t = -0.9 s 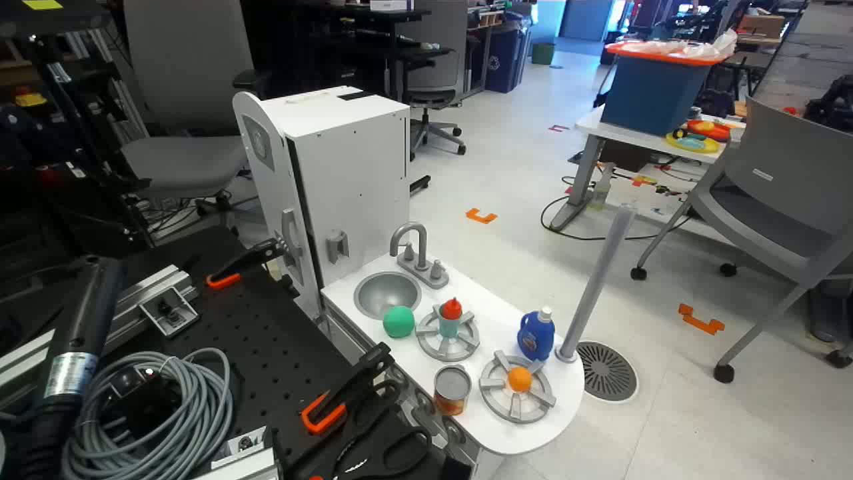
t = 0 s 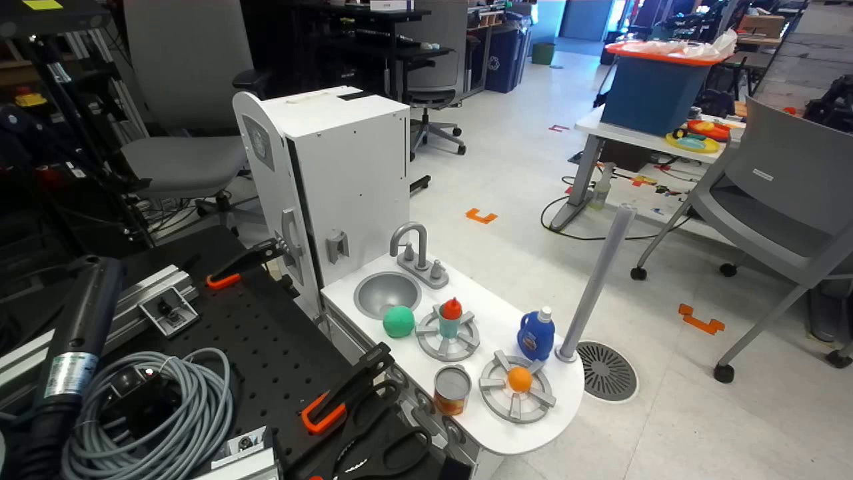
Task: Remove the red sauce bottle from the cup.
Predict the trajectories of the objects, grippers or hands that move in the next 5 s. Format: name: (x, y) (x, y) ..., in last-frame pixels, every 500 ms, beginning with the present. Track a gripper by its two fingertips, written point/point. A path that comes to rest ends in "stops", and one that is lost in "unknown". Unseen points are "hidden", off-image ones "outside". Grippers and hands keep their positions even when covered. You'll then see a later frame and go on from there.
gripper: outside outside (615, 81)/(496, 86) (552, 250)/(481, 227) (524, 294)/(471, 270) (494, 299)/(447, 279) (449, 295)/(408, 276) (456, 302)/(416, 282) (472, 312)/(433, 293) (472, 315)/(441, 301) (463, 316)/(447, 310)

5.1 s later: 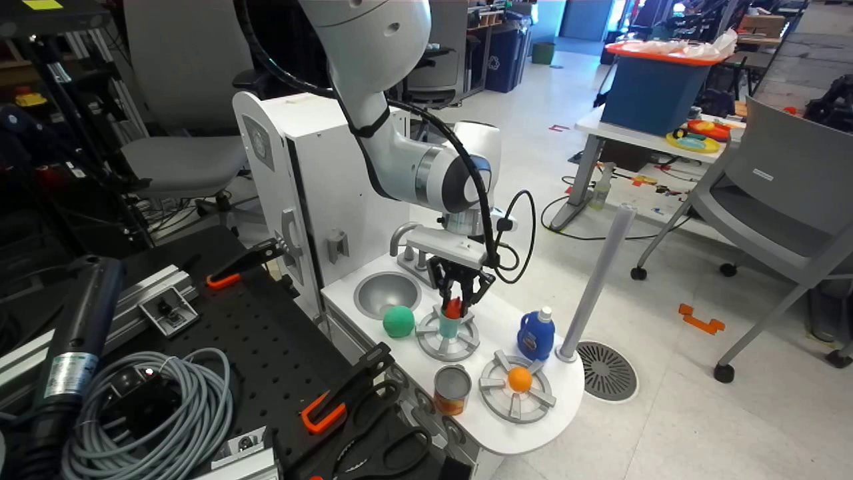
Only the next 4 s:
red sauce bottle: (450, 319) (455, 309) (461, 297) (472, 280) (498, 277) (502, 308) (500, 321) stops
gripper: (462, 315)/(447, 309) (462, 309)/(446, 304) (472, 294)/(456, 289) (480, 271)/(463, 265) (510, 274)/(493, 267) (514, 306)/(497, 299) (511, 317)/(495, 311) (510, 322)/(494, 317) (516, 318)/(480, 307)

